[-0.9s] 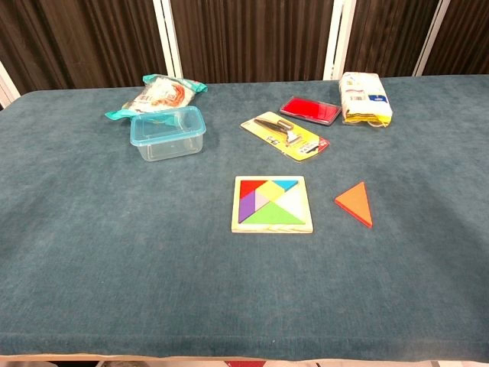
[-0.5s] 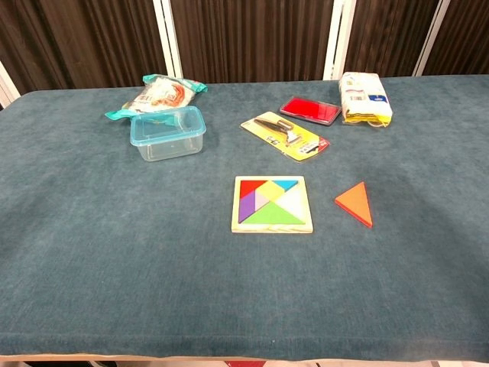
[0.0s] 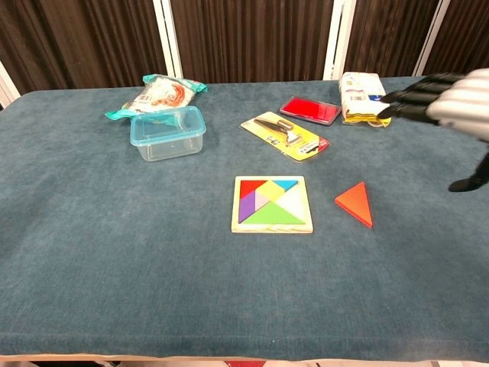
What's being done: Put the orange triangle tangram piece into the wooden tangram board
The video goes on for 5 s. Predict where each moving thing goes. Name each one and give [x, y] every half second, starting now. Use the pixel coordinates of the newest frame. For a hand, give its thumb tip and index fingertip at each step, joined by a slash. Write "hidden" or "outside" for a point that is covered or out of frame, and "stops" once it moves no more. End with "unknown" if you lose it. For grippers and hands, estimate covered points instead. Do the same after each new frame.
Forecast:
orange triangle tangram piece: [357, 203] [357, 203] [357, 203] [354, 199] [325, 164] [303, 162] [293, 172] [289, 183] [287, 189] [288, 194] [283, 195]
right robot hand: [451, 188]/[379, 115] [406, 207]/[349, 167] [377, 217]/[339, 191] [370, 210]/[340, 189] [339, 176]/[311, 154] [316, 174]/[290, 151] [305, 183]/[279, 160] [301, 194]/[274, 171] [299, 199]/[271, 177] [300, 206]/[273, 183] [299, 201]/[267, 177]

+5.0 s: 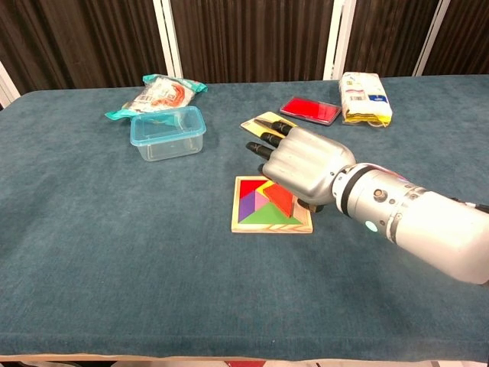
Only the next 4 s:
orange triangle tangram piece: [283, 195] [283, 195] [283, 195] [285, 195] [286, 194] [286, 194] [287, 195] [291, 202] [291, 202]
right robot hand: [299, 201]/[267, 177] [299, 196]/[271, 173] [295, 210]/[271, 195] [303, 215]/[281, 202] [312, 203]/[288, 189] [303, 187]/[279, 171] [298, 196]/[276, 182] [305, 205]/[281, 190] [322, 184]/[281, 148]

